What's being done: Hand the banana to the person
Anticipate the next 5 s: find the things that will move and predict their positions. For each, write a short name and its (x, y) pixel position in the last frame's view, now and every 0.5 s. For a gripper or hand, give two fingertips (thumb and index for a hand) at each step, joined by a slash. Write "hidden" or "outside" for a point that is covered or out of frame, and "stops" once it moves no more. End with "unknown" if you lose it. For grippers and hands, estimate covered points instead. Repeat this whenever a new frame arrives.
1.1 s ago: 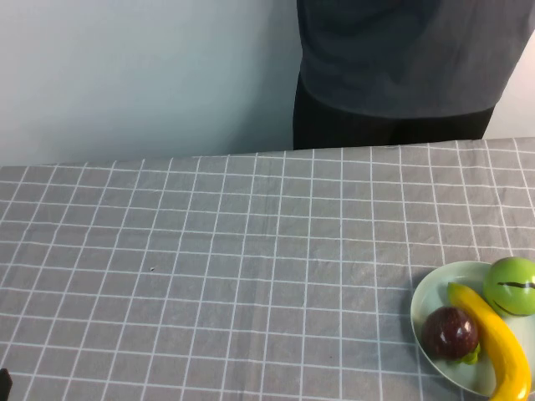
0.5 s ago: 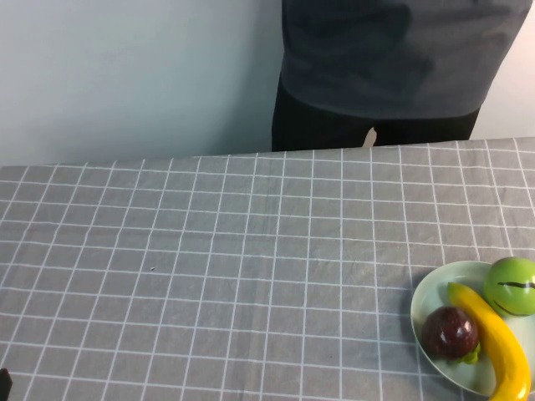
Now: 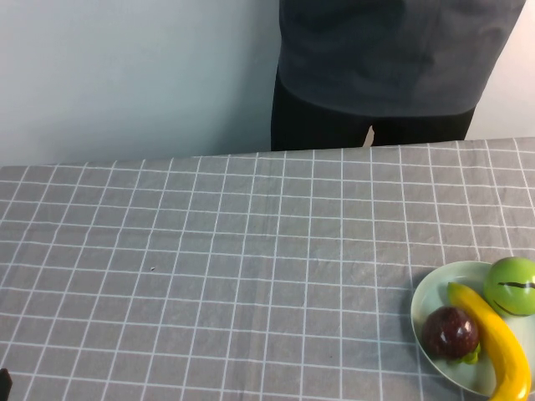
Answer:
yellow banana: (499, 341) (499, 341) (499, 341) (499, 341) (499, 341) (499, 341) (499, 341) (501, 340) (510, 304) (508, 172) (454, 147)
small green striped watermelon: (512, 286) (512, 286) (512, 286) (512, 286) (512, 286) (512, 286) (512, 286) (512, 286) (518, 292) (531, 313) (530, 328)
person's hand: outside outside outside outside outside outside outside outside outside (278, 25)/(270, 52) (345, 44)/(339, 61)
robot's right gripper: outside outside outside outside (522, 395)/outside (502, 374)/outside (488, 371)/outside (488, 384)/(528, 390) (509, 365)/outside (495, 173)/(520, 174) (396, 146)/(417, 144)

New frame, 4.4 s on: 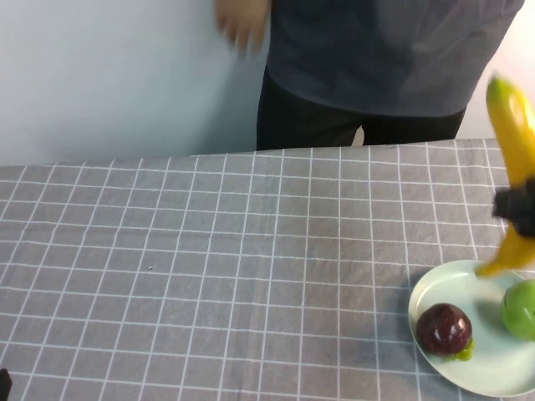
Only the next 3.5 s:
yellow banana: (518, 177) (464, 152) (410, 127) (395, 125) (388, 125) (379, 132) (369, 140) (360, 149)
small green striped watermelon: (532, 310) (530, 325) (529, 340) (515, 357) (506, 360) stops
person's hand: (264, 22)/(256, 50) (331, 40)/(325, 59) (399, 58)/(395, 68) (403, 66)/(399, 75) (392, 65)/(385, 77) (373, 70)/(362, 82) (352, 77)/(337, 88) (330, 84)/(312, 94)
robot's right gripper: (507, 204)/(533, 206) (407, 148)/(428, 146) (385, 141)/(406, 139) (397, 152)/(436, 148) outside outside outside outside

